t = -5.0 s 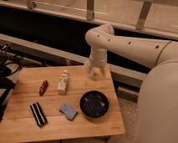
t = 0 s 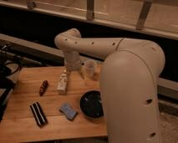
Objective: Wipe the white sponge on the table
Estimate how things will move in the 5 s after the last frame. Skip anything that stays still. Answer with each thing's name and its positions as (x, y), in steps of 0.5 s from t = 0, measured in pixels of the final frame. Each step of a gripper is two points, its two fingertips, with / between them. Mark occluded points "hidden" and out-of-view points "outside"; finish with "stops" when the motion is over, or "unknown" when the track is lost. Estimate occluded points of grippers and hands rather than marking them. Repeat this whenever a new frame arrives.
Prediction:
robot's right gripper: (68, 80)/(84, 79) (67, 81)/(83, 79) (67, 82)/(83, 80) (66, 83)/(82, 81) (66, 84)/(81, 82) (66, 86)/(81, 83) (66, 87)/(81, 84) (67, 88)/(82, 86) (66, 88)/(80, 85) (59, 88)/(75, 84) (61, 99)/(76, 93)

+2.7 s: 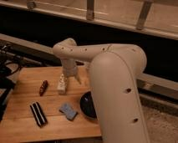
robot's right gripper: (66, 86)/(81, 83) (66, 87)/(81, 85) (67, 88)/(82, 86) (62, 87)/(77, 83) (59, 92)/(74, 86) (60, 97)/(76, 91) (59, 97)/(74, 91) (59, 98)/(74, 92) (58, 101)/(72, 94) (58, 106)/(72, 99) (60, 110)/(74, 104)

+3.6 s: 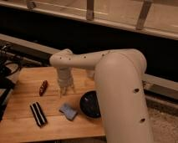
blue-gray sponge: (68, 112) (68, 112) (68, 112) (68, 112) (68, 112) (68, 112) (68, 112) (68, 112) (68, 111) (68, 109) (68, 107)
robot's right gripper: (60, 98)/(74, 92) (58, 102)/(72, 95) (59, 107)/(73, 100) (60, 111)/(74, 106) (60, 109)/(73, 103) (61, 108)/(75, 102) (61, 107)/(75, 102) (62, 111)/(76, 105) (63, 111)/(75, 106) (67, 107)/(70, 106) (67, 101)/(69, 101)

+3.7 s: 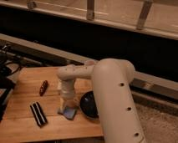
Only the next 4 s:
blue-gray sponge: (68, 112) (68, 110) (68, 108) (68, 106) (68, 104) (68, 102) (69, 100) (69, 98) (69, 97)
robot's right gripper: (61, 112)/(75, 107) (65, 111)/(74, 107) (65, 104)/(67, 104) (67, 101)/(69, 100) (68, 99)/(69, 98) (69, 97)/(71, 97) (69, 96)/(71, 95) (70, 94)/(72, 93) (70, 94)/(72, 93)

